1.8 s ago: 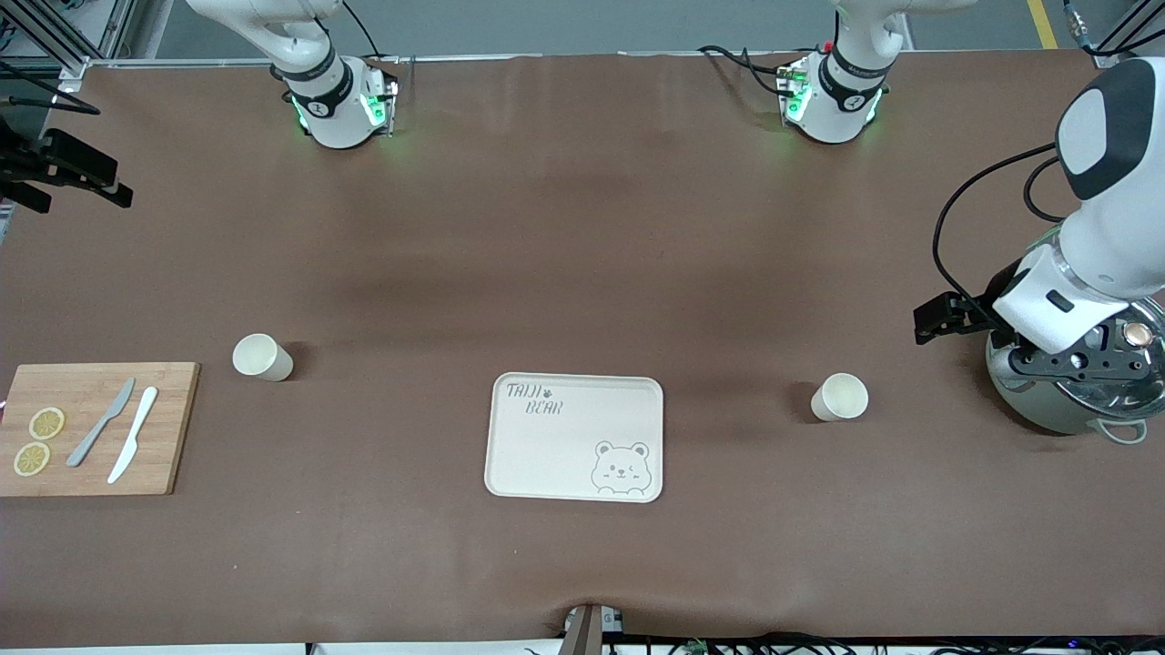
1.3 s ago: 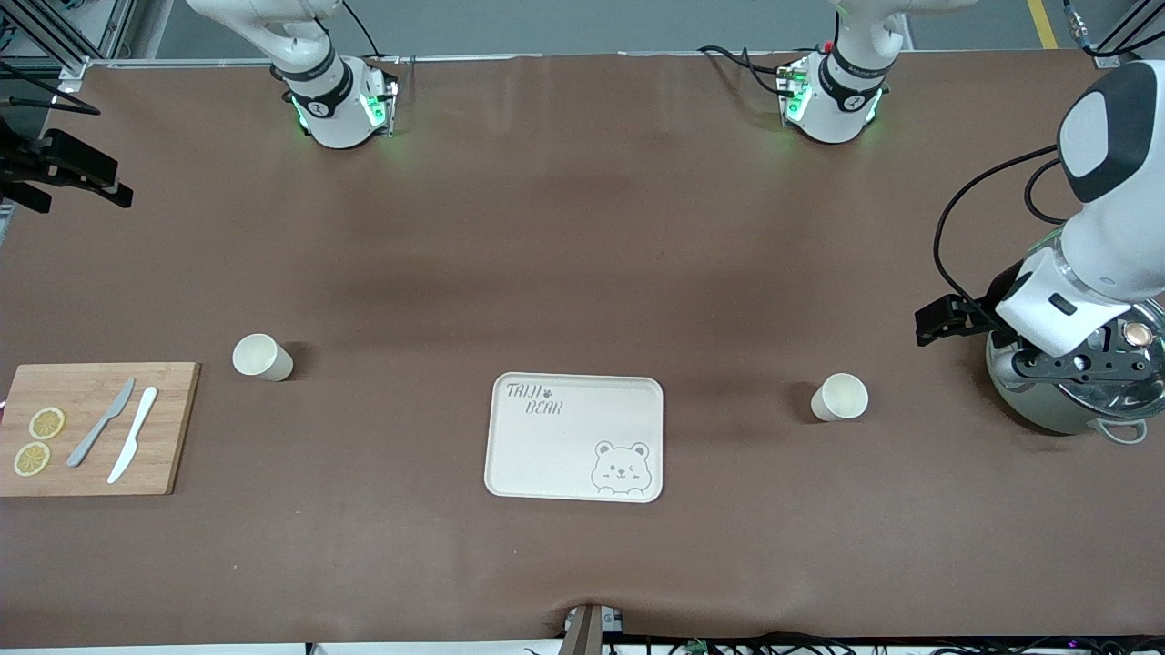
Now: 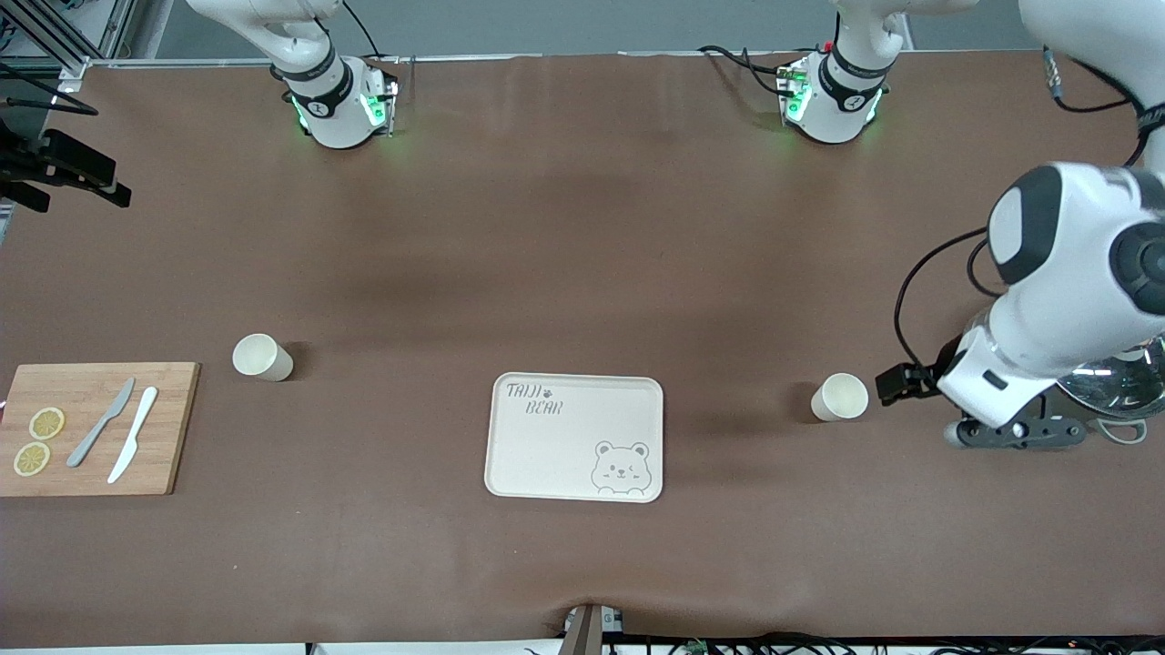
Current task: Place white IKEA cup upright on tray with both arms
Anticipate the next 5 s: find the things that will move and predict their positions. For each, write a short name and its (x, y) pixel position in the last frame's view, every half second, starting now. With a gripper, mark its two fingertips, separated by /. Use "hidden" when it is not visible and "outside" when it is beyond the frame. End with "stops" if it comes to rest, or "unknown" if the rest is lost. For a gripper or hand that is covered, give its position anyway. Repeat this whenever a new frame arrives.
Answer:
robot's left gripper: (885, 400)/(952, 399) (867, 417)/(928, 416) (856, 409)/(912, 408) (855, 398)/(909, 396) (853, 405)/(905, 403) (845, 410)/(896, 408) (842, 408)/(892, 406) (839, 403)/(888, 402) (840, 405)/(888, 403) (845, 405)/(893, 403) (850, 406)/(883, 405)

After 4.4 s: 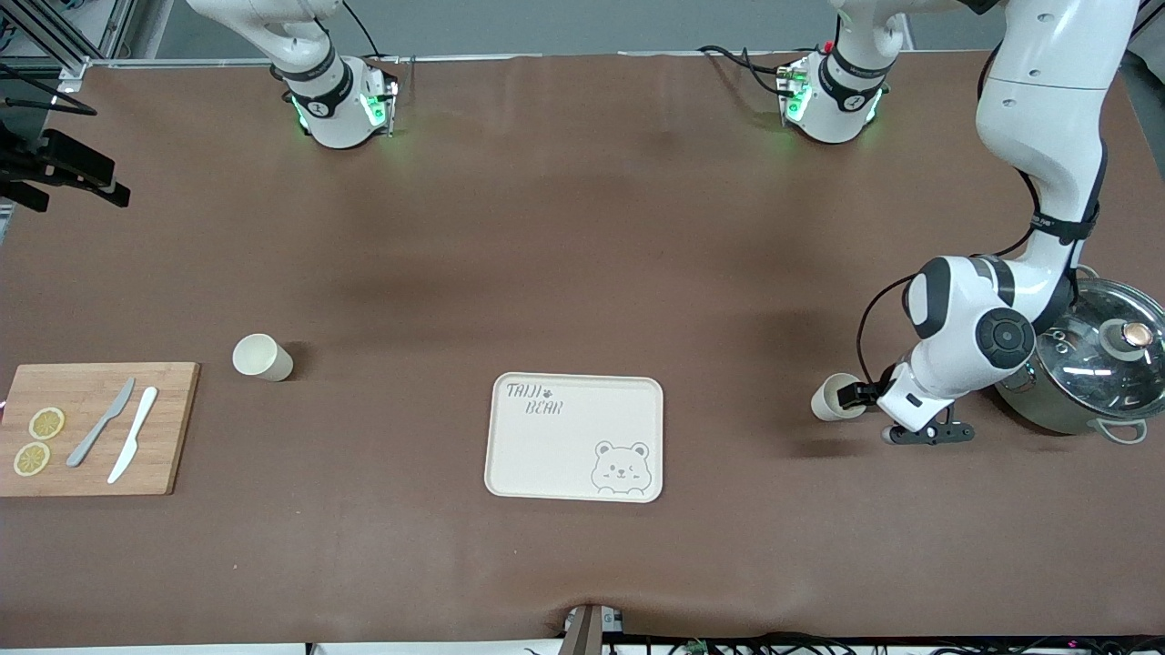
white cup: (839, 397) (844, 400) (846, 402) (846, 402) (841, 404) (840, 402) (857, 388) (847, 381) (822, 378) (787, 377) (739, 379)
robot's left gripper: (845, 405)/(893, 403) (847, 406)/(890, 404) (859, 407)/(868, 407) (859, 408)/(863, 407) (857, 408)/(861, 407) (849, 407)/(854, 407) (871, 390)/(876, 390) (883, 382)/(889, 382) (861, 376)/(866, 376) (802, 380)/(808, 379) (756, 380)/(761, 379)
robot's right gripper: (51, 204)/(126, 199) (51, 204)/(126, 199) (51, 204)/(126, 199) (52, 204)/(126, 199) (51, 206)/(125, 202) (51, 207)/(125, 203) (59, 215)/(132, 210) (63, 228)/(135, 225) (60, 251)/(132, 248) (77, 277)/(143, 277) (97, 296)/(158, 298)

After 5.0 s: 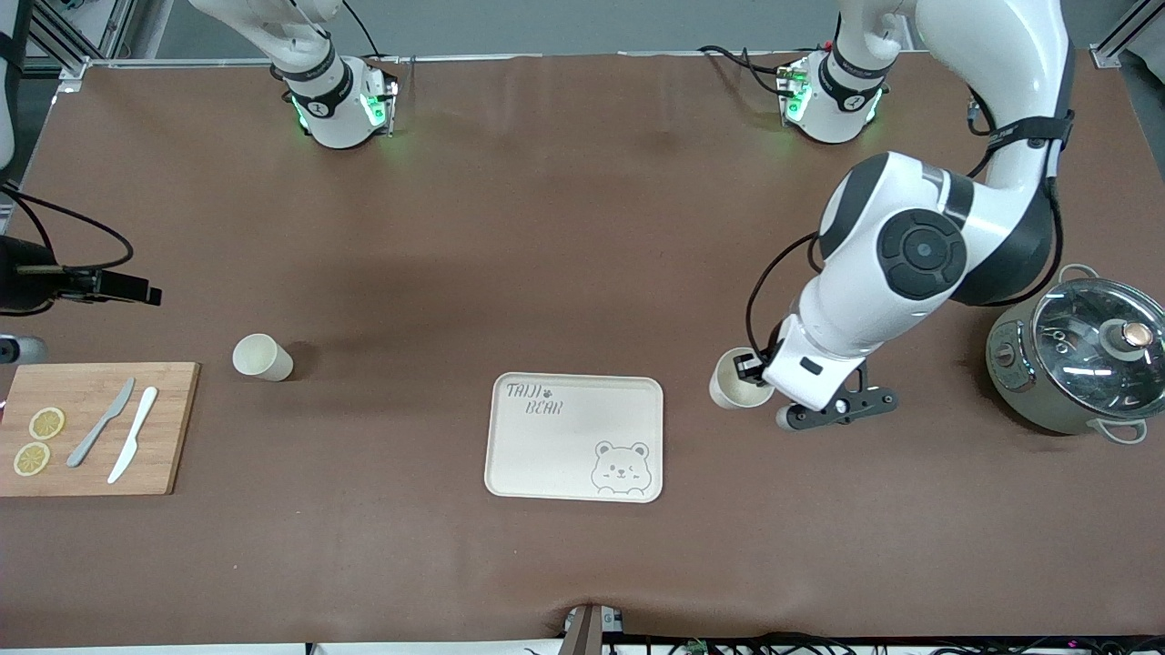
white cup: (741, 378) (689, 385) (642, 392) (623, 399) (624, 414) (624, 429) (617, 430) (610, 431) stops
robot's left gripper: (758, 380)/(763, 379) (702, 384)/(707, 383) (654, 395)/(659, 393) (636, 397)/(641, 395) (631, 412)/(635, 411) (638, 430)/(642, 428) (627, 434)/(631, 433) (623, 432)/(627, 431) (619, 431)/(623, 430) (608, 436)/(636, 430) (594, 437)/(644, 424)
robot's right gripper: (96, 295)/(157, 297) (117, 314)/(175, 317) (122, 324)/(179, 328) (129, 330)/(184, 335) (148, 337)/(201, 342) (167, 345)/(218, 350) (181, 344)/(230, 349) (195, 344)/(242, 349) (202, 341)/(248, 347) stops

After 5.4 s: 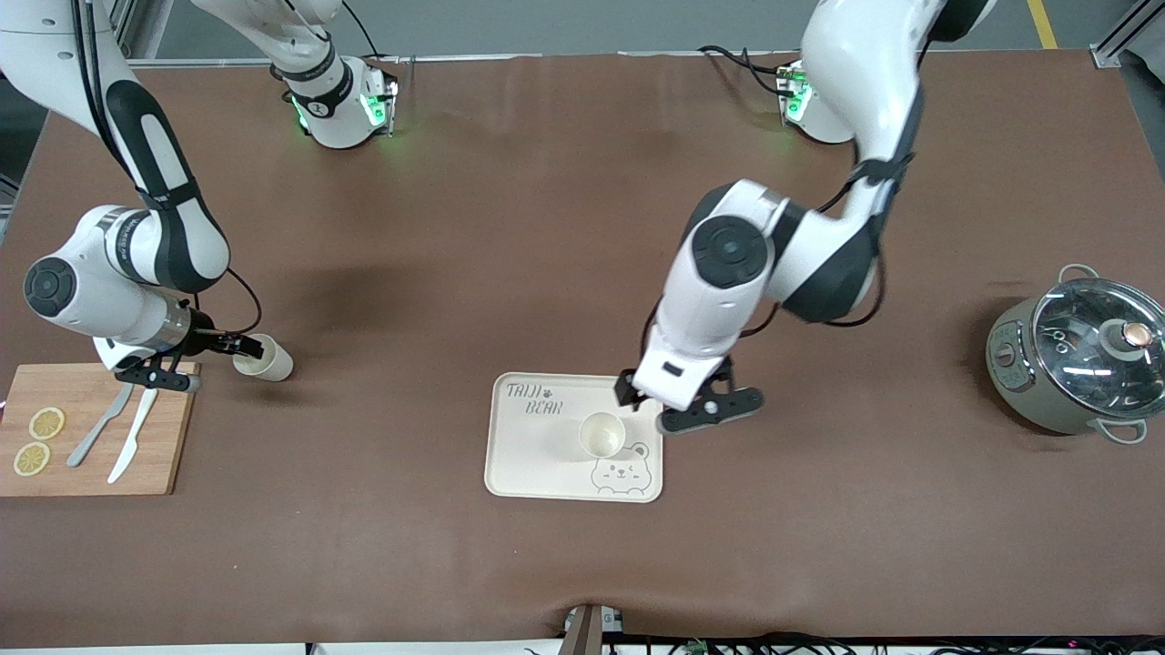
white cup: (262, 357) (262, 357) (264, 362) (270, 368) (293, 377) (317, 387) (359, 396) (416, 406) (464, 412) (498, 418) (514, 418)
robot's left gripper: (636, 404)/(693, 390) (760, 376)/(828, 372) (914, 380)/(987, 384) (980, 359)/(1048, 364) (952, 326)/(1016, 329) (928, 338)/(989, 340) (901, 338)/(963, 337) (906, 339)/(968, 338) stops
robot's right gripper: (220, 347)/(257, 353) (238, 352)/(251, 354) (244, 353)/(245, 354) (243, 365)/(244, 365) (245, 374)/(246, 374) (281, 380)/(282, 380) (350, 390)/(351, 390) (395, 398)/(396, 399) (453, 402)/(454, 403) (489, 411)/(490, 412) (504, 408)/(505, 409)

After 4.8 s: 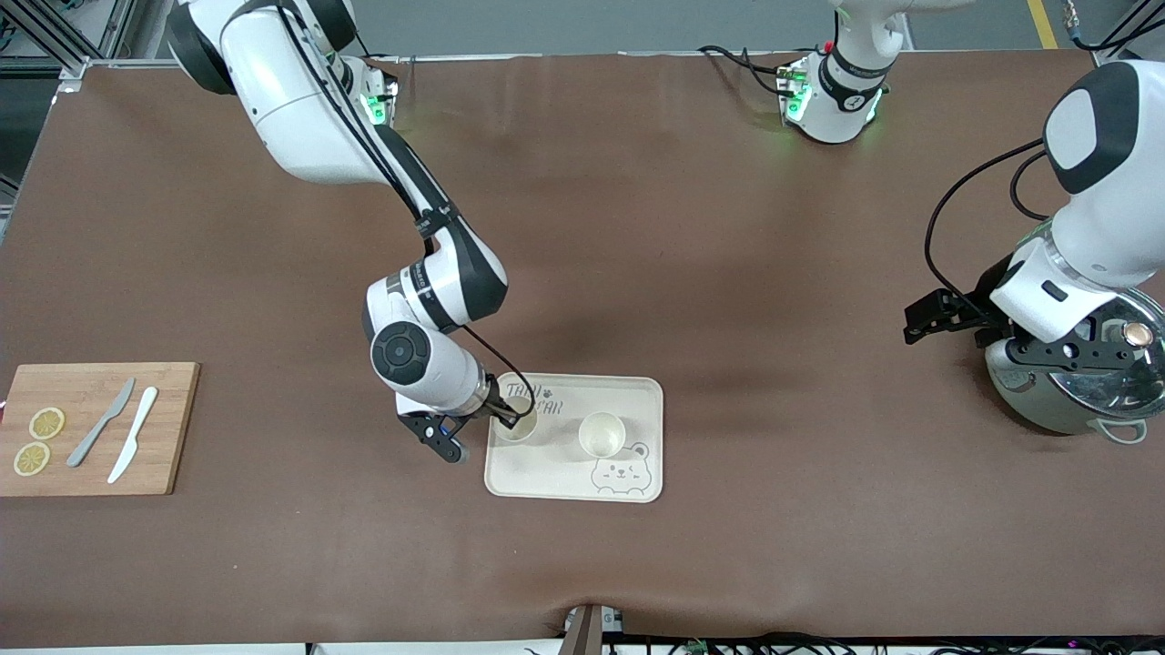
robot's left gripper: (909, 339)/(974, 343) (910, 338)/(975, 342) (910, 338)/(975, 341) (909, 339)/(974, 342) (907, 338)/(972, 342) (908, 342)/(972, 345) (928, 337)/(993, 339) (952, 340)/(1017, 339) (964, 346)/(1031, 343) (956, 349)/(1029, 350) (982, 300)/(1058, 298)
robot's right gripper: (503, 409)/(504, 409) (501, 407)/(506, 411) (482, 394)/(514, 420) (458, 380)/(499, 413) (414, 381)/(457, 416) (350, 367)/(400, 396) (289, 365)/(345, 383) (228, 343)/(290, 350) (165, 317)/(233, 314) (120, 289)/(193, 282) (80, 245)/(157, 231)

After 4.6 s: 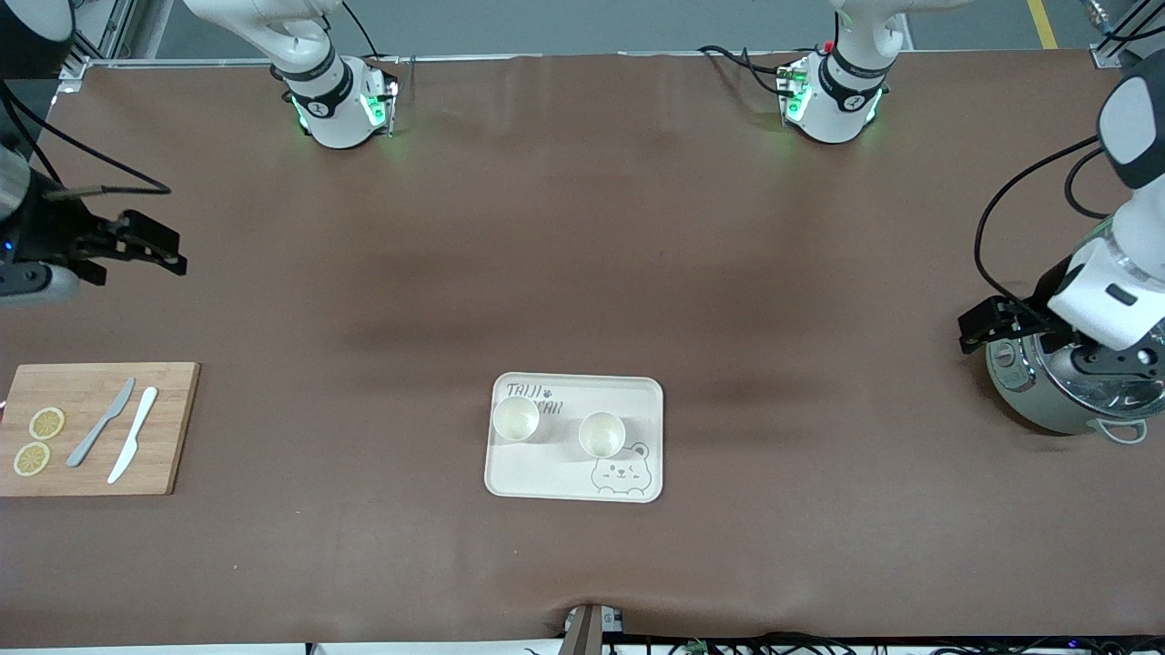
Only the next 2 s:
robot's left gripper: (965, 348)/(1039, 347) (981, 289)/(1057, 285) (958, 279)/(1035, 277) (970, 281)/(1047, 277) (994, 282)/(1072, 276)
robot's right gripper: (108, 278)/(182, 268) (79, 242)/(157, 228) stops

